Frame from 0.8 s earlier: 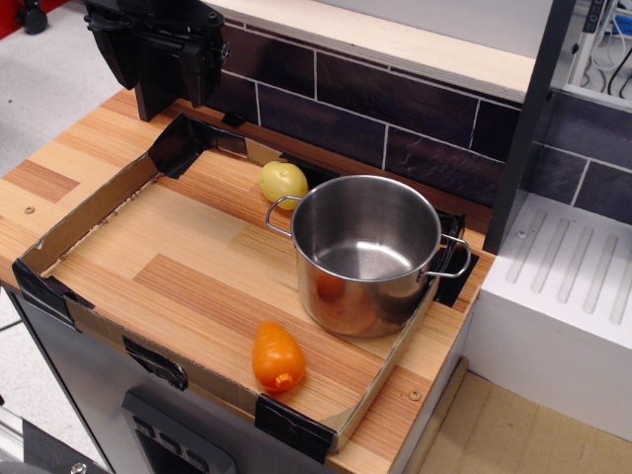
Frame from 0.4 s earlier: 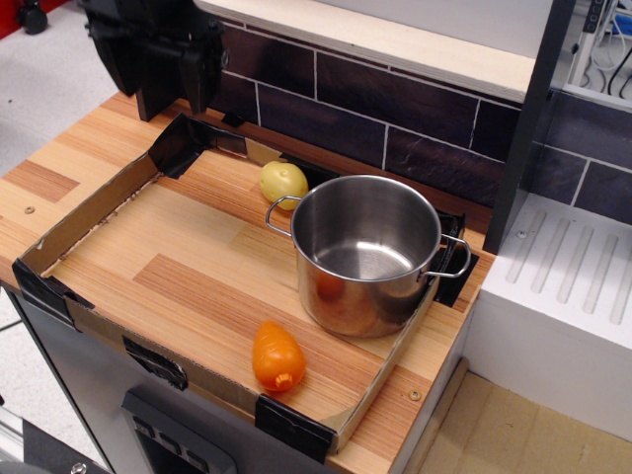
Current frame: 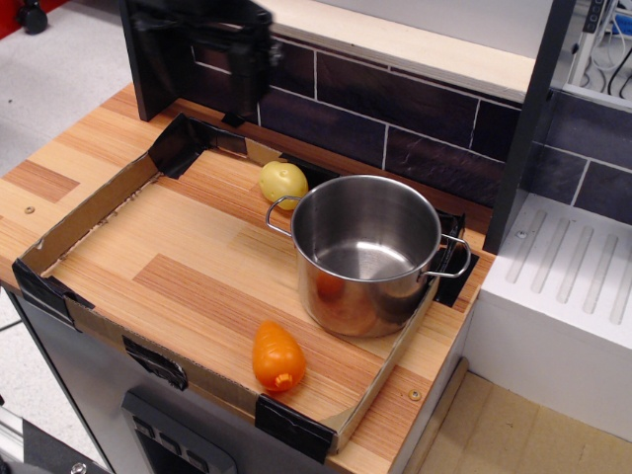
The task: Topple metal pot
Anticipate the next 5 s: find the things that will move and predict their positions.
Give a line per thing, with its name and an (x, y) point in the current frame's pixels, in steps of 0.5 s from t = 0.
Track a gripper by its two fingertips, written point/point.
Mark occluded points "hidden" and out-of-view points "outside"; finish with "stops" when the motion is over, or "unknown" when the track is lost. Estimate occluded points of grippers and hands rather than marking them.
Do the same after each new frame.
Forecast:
metal pot: (365, 255) (365, 255) (365, 255) (365, 255) (365, 254) (366, 251) (353, 247) (336, 258) (257, 233) (203, 227) (185, 229)
black robot gripper: (174, 102)/(245, 118) (284, 149)/(354, 177) (358, 193)/(425, 230) (377, 232)/(440, 276) (393, 260)/(440, 297) (400, 267)/(424, 286) (386, 253)/(400, 265) (337, 213)/(351, 221) (242, 173)/(255, 180) (184, 168)/(196, 174) (161, 162)/(172, 167)

